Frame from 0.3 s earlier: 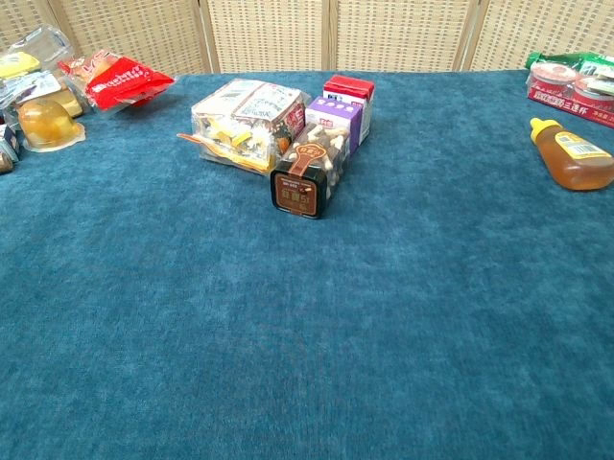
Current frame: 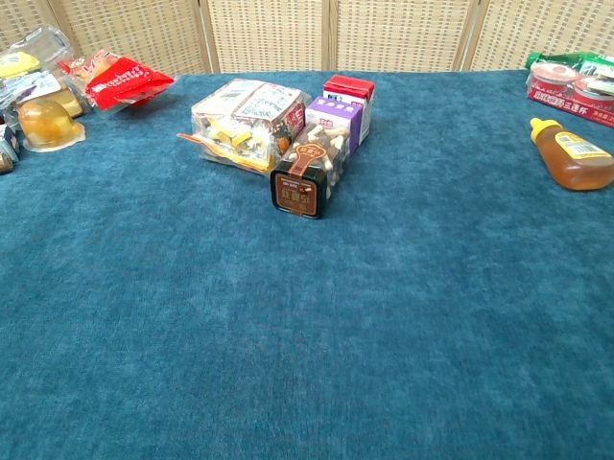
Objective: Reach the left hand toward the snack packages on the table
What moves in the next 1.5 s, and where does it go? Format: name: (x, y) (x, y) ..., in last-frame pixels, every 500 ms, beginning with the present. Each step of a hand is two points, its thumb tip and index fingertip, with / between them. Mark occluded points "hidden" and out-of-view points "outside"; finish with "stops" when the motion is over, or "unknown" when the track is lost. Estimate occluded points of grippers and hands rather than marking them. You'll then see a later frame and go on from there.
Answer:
left robot hand: outside (85, 112)/(143, 20) (141, 115)/(201, 35) (211, 133)/(268, 64)

